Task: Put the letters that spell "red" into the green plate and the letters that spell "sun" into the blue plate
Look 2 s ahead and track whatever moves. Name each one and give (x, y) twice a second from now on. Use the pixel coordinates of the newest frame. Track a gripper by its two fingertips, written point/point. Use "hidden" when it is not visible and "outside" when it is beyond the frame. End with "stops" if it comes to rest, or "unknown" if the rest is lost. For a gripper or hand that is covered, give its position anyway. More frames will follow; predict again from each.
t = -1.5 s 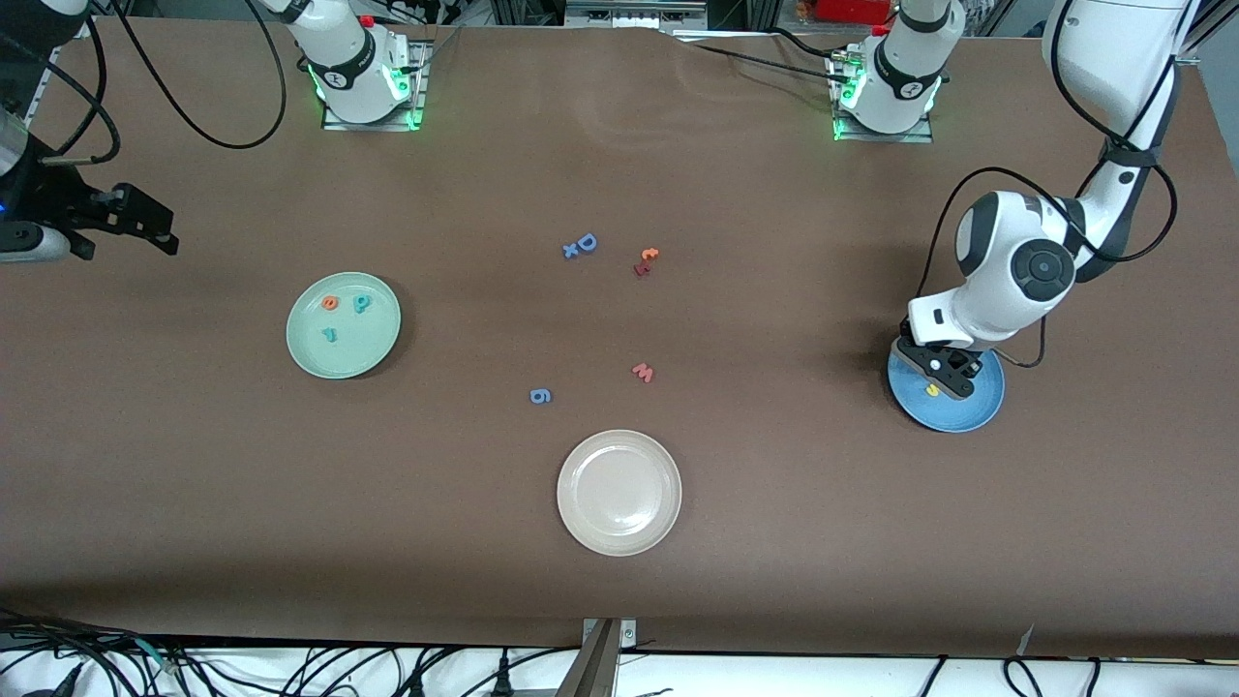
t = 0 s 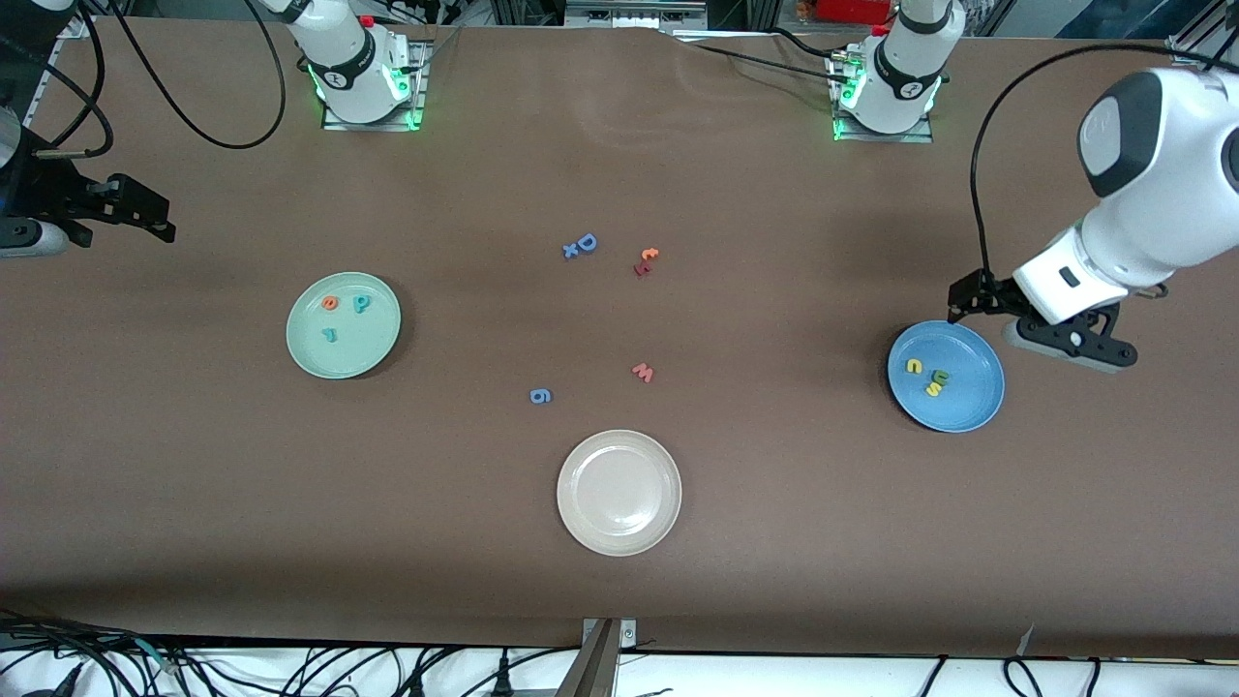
robot's left gripper: (953, 317)/(1017, 336) (959, 272)/(1027, 289) (973, 277)/(1044, 290) (1019, 285)/(1093, 293) (1026, 293)/(1098, 299)

